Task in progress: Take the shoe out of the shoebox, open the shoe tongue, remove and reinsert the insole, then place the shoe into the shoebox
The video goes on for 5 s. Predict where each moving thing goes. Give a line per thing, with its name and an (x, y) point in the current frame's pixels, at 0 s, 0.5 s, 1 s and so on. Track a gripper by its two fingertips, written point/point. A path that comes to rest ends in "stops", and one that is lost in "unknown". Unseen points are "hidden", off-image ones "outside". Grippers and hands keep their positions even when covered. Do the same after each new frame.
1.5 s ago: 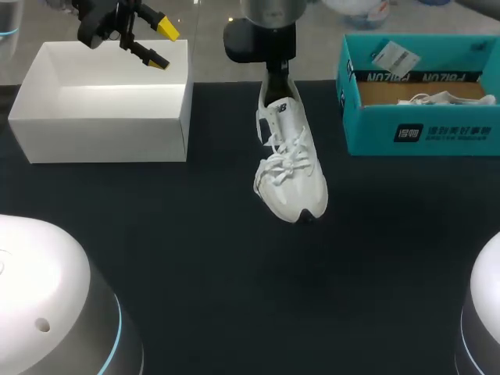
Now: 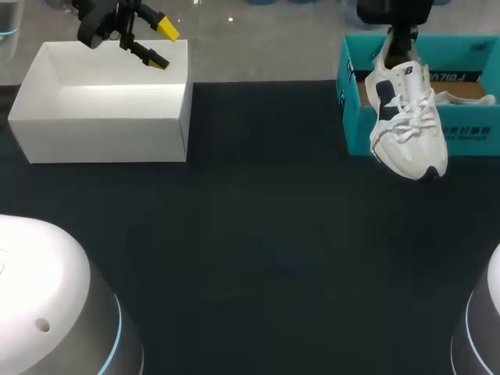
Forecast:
white sneaker: (406, 112) (446, 93) (472, 77) (477, 64) (481, 51) (465, 40) (449, 29) (437, 19) (430, 22) (428, 45) (424, 65)
robot's right gripper: (392, 60)/(392, 54) (435, 38)/(434, 32) (465, 30)/(464, 25) (475, 15)/(475, 11) (479, 13)/(480, 9) (485, 10)/(487, 6) (488, 5)/(493, 2) (491, 3)/(497, 1) (488, 21)/(495, 21) (488, 43)/(494, 43) (478, 66)/(484, 66)

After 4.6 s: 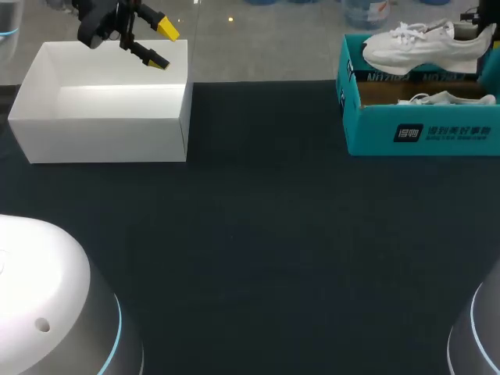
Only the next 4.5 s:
white sneaker: (428, 49) (423, 69) (420, 82) stops
robot's left gripper: (176, 39)/(168, 66) (176, 39)/(168, 65) (176, 39)/(168, 66) (176, 39)/(168, 66) (176, 39)/(168, 66) (176, 39)/(168, 66) (176, 39)/(168, 66) (175, 28)/(161, 60) (194, 17)/(174, 55) (197, 10)/(185, 49)
robot's right gripper: (485, 48)/(491, 47) (476, 69)/(482, 69) (474, 85)/(480, 84) (470, 83)/(488, 83) (463, 55)/(498, 58) (456, 49)/(494, 53) (460, 58)/outside (456, 73)/(497, 75) (448, 87)/(489, 88) (445, 95)/(485, 100)

